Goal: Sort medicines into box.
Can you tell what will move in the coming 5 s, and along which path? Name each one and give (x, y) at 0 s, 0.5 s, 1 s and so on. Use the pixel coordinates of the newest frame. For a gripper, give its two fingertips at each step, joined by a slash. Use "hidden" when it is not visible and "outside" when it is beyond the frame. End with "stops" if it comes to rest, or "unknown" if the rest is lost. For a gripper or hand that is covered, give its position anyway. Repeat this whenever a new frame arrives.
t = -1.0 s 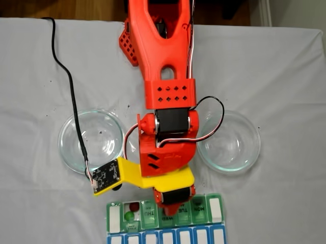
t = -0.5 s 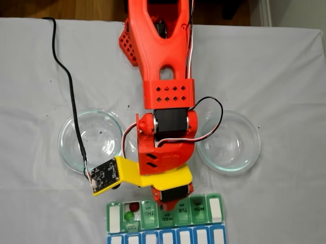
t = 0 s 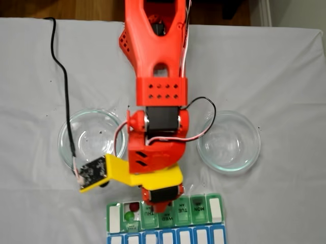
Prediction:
green FRI pill box lid: (132, 226) (132, 226) (132, 226) (132, 226) (132, 226) (132, 226) (132, 225) (132, 220) (132, 216) stops
gripper: (157, 210)/(157, 210) (169, 225)/(169, 225) (165, 219)/(165, 219) (163, 199)/(163, 199) (163, 203)/(163, 203) (137, 239)/(137, 239) (127, 238)/(127, 238) (132, 217)/(132, 217) (133, 210)/(133, 210) (134, 204)/(134, 204) (135, 199)/(135, 199)

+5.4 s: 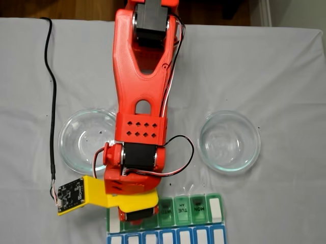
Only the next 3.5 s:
gripper: (134, 198)/(134, 198) (132, 196)/(132, 196) (143, 185)/(143, 185) (152, 131)/(152, 131) (154, 107)/(154, 107) stops

